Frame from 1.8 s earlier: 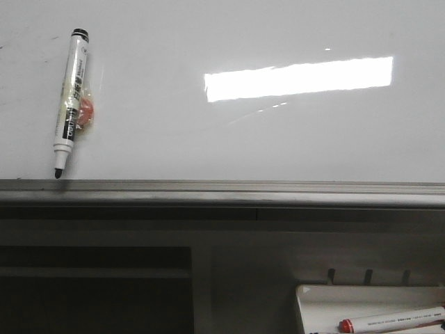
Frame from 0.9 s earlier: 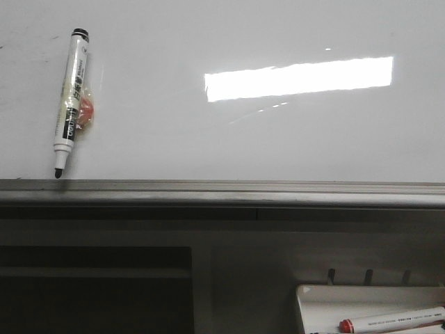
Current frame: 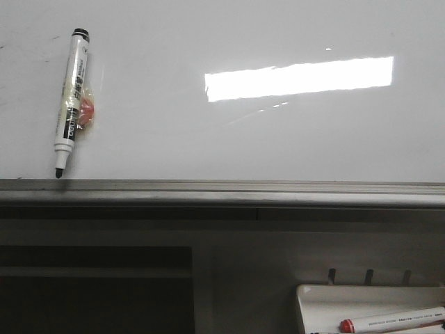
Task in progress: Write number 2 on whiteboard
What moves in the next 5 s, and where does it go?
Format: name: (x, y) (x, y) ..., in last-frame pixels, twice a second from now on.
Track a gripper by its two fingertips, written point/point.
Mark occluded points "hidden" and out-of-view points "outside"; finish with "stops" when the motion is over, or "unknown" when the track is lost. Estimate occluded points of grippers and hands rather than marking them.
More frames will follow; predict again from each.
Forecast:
black whiteboard marker with taped red magnet: (72, 102) (72, 102) (72, 102) (72, 102) (72, 102) (72, 102) (72, 102) (72, 102) (77, 101) (98, 75) (150, 85)
left gripper: outside outside outside outside outside outside (91, 131)/(54, 108) (95, 144)/(67, 121) (80, 139)/(67, 116) (77, 128)/(61, 105) (97, 146)/(90, 112)

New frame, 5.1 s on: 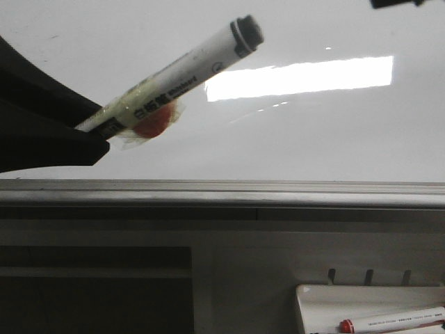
black whiteboard marker with taped red magnet: (163, 90) (163, 90) (163, 90) (147, 82) (182, 15) (183, 11) (184, 7) (185, 3) (202, 35) (220, 68) (250, 92)
left gripper: (103, 151)/(98, 115) (103, 151)/(98, 115) (103, 151)/(98, 114) (86, 115)/(75, 63) outside outside outside outside outside outside outside
right gripper: outside outside (179, 85)/(172, 68) (168, 67)/(164, 51) (199, 7)/(196, 0) outside outside outside outside outside (275, 99)/(284, 77)

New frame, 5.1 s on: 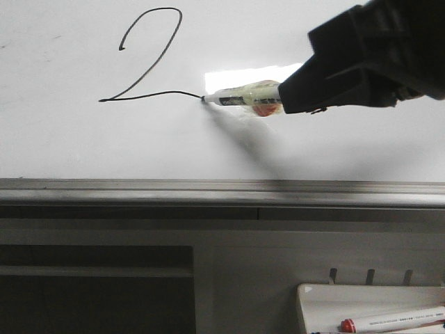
black whiteboard marker with taped red magnet: (258, 95) (191, 45) (146, 72) (134, 83) (136, 83) (136, 83) (111, 67) (50, 28) (8, 32) (11, 52) (16, 57)
left gripper: outside outside (23, 111)/(12, 38) (84, 132)/(74, 76) (91, 119)/(85, 75) (92, 119)/(90, 79) (79, 102)/(72, 69) (43, 62)/(27, 41) (11, 66)/(3, 43) (17, 88)/(11, 51) (25, 93)/(19, 46)
right gripper: (284, 101)/(293, 81) (232, 46)/(231, 31) (177, 71)/(173, 55) (167, 79)/(163, 63) (169, 79)/(165, 63) (169, 79)/(165, 63) (170, 79)/(165, 63) outside outside outside outside

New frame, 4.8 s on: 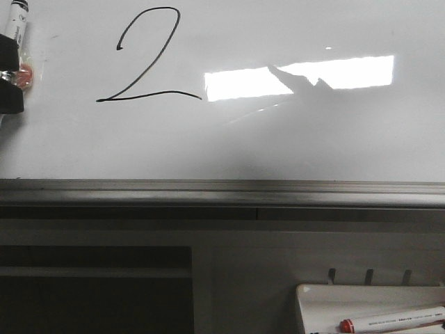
black whiteboard marker with taped red magnet: (13, 64) (22, 46) (28, 41) (31, 44) (34, 47) (35, 50) stops
left gripper: (21, 101)/(15, 56) (31, 81)/(25, 31) (39, 72)/(29, 20) (45, 71)/(28, 18) (51, 71)/(27, 16) outside outside outside outside outside outside

